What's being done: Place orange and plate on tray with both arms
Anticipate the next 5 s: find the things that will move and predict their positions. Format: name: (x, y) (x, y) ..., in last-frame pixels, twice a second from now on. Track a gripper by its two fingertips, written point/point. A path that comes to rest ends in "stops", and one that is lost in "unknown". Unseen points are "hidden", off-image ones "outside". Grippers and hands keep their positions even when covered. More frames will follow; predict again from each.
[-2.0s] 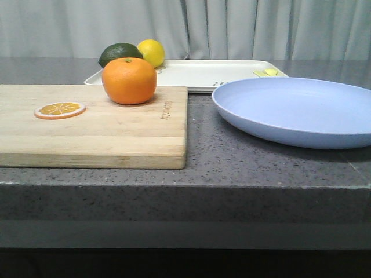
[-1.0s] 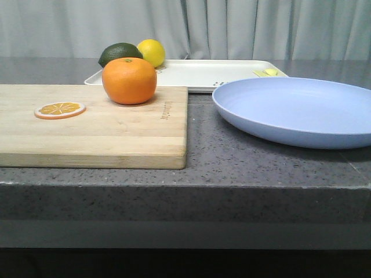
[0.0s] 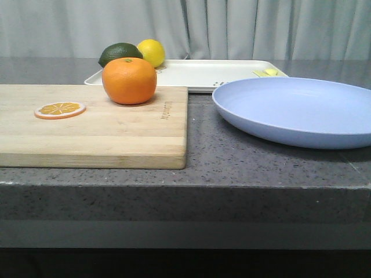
whole orange: (129, 81) (129, 81) (129, 81) (129, 81) (129, 81) (128, 81) (193, 78) (259, 75) (290, 78) (297, 87) (303, 95)
left gripper: outside outside outside outside (81, 28)/(139, 33) (106, 74)/(159, 92) (169, 74)/(227, 93) (232, 73)/(296, 93) outside outside outside

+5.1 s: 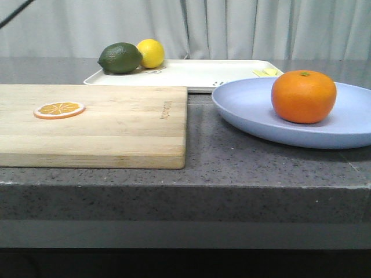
whole orange: (304, 97) (304, 97) (304, 97) (304, 97) (304, 97) (302, 96) (298, 95) (292, 80) (284, 43) (261, 25) (218, 33)
light blue plate: (305, 112) (305, 112) (305, 112) (305, 112) (305, 112) (304, 111) (299, 110) (293, 96) (285, 60) (262, 41) (218, 45)
right gripper: outside outside outside outside outside (364, 106)/(370, 132) (369, 111)/(370, 130) outside outside (330, 47)/(335, 61) (274, 46)/(278, 56)

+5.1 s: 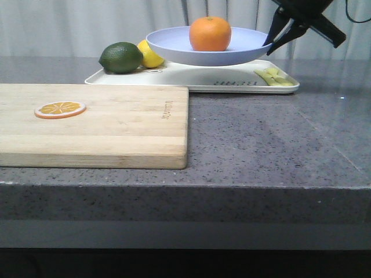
whole orange: (210, 35) (207, 58) stops
light blue plate: (209, 46) (207, 67) (207, 69) stops
right gripper: (263, 46)/(267, 55) (257, 65)/(261, 73) (250, 67)/(263, 76) (245, 68)/(265, 78) outside outside outside outside outside outside outside

